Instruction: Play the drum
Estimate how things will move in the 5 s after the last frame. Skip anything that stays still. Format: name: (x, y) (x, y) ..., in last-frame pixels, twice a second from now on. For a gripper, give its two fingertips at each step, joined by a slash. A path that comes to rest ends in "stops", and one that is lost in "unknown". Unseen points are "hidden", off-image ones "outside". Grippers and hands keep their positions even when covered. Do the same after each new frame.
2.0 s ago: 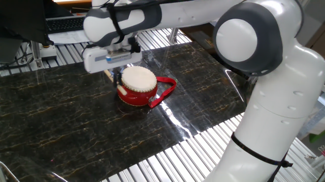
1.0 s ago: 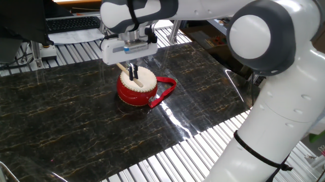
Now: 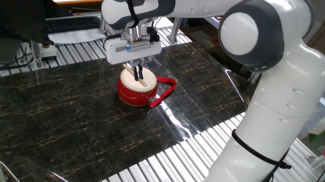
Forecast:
wooden drumstick: (135, 75) (136, 75) (136, 76) (136, 78) (136, 79) (136, 79) (136, 79) (137, 79) (138, 74) (141, 71) (145, 72)
gripper: (140, 80)/(139, 80) (141, 80)/(139, 80) (141, 80)/(139, 80) (141, 81)/(140, 81) (140, 83)/(138, 84) (141, 77)/(139, 78) (142, 75)/(141, 76) (141, 83)/(140, 83) (141, 79)/(139, 79) (146, 74)/(144, 74) (148, 74)/(146, 75)

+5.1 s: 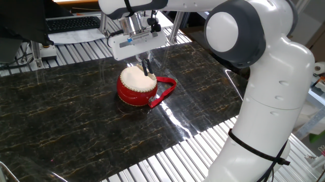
wooden drumstick: (146, 72) (144, 78) (141, 81) (141, 77) (140, 72) (140, 76) (139, 84) (138, 81) (137, 70) (136, 67) (136, 67)
gripper: (150, 75)/(148, 75) (148, 84)/(147, 84) (146, 86)/(144, 87) (145, 77)/(144, 78) (145, 74)/(143, 74) (145, 81)/(144, 82) (144, 90)/(142, 90) (143, 85)/(141, 85) (142, 75)/(141, 76) (140, 73)/(138, 73) (134, 71)/(133, 71)

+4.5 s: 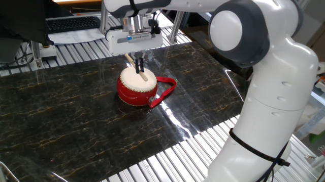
wooden drumstick: (136, 67) (136, 67) (136, 67) (137, 68) (139, 70) (141, 71) (141, 73) (139, 75) stops
gripper: (141, 73)/(139, 73) (134, 71)/(133, 72) (139, 71)/(138, 72) (140, 73)/(139, 73) (142, 74)/(140, 74) (144, 75)/(143, 75) (144, 77)/(142, 77) (141, 78)/(140, 78) stops

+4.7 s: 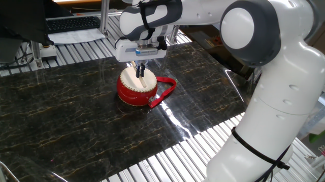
gripper: (141, 77)/(139, 77) (141, 77)/(139, 77) (141, 78)/(139, 78) (141, 77)/(139, 77) (141, 77)/(139, 77) (141, 77)/(139, 77) (145, 77)/(135, 78) (148, 71)/(130, 74) stops

